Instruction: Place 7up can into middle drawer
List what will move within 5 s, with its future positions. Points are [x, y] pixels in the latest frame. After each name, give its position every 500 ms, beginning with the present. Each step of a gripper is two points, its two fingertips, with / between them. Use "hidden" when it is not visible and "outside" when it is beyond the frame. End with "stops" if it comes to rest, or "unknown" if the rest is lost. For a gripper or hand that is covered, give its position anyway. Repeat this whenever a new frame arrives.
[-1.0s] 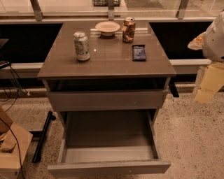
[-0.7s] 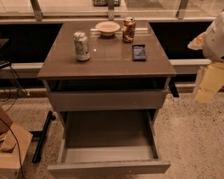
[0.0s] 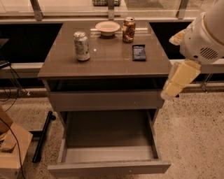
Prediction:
white and green 7up can: [82, 46] [82, 46] [82, 46] [82, 46] [82, 46] [82, 46] [81, 46] [81, 46] [80, 45] [85, 45] [91, 57]
robot gripper with yellow fingers: [165, 96]/[170, 41] [134, 82]/[147, 33] [120, 73]/[134, 29] [111, 67]/[124, 28] [99, 64]/[112, 28] [88, 61]/[101, 28] [79, 56]/[91, 30] [72, 51]/[83, 33] [69, 47]/[77, 35] [74, 46]/[82, 34] [79, 58]/[87, 44]

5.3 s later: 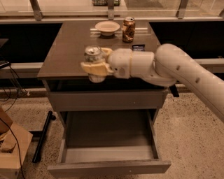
white and green 7up can: [95, 64] [98, 90] [101, 116] [102, 120] [103, 124] [106, 129] [109, 132] [113, 133] [115, 134] stops
robot gripper with yellow fingers: [82, 65]/[91, 51] [86, 91]/[94, 78] [90, 117]/[98, 105] [91, 120]/[99, 109] [93, 124]/[100, 114] [96, 130]/[102, 119] [100, 133]/[106, 122] [104, 134]/[111, 124] [107, 135]/[113, 125] [108, 135]/[114, 126] [109, 135]/[115, 126]

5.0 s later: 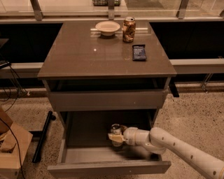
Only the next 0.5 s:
robot gripper with yellow fingers: [109, 135]/[115, 126] [107, 142]/[120, 124]

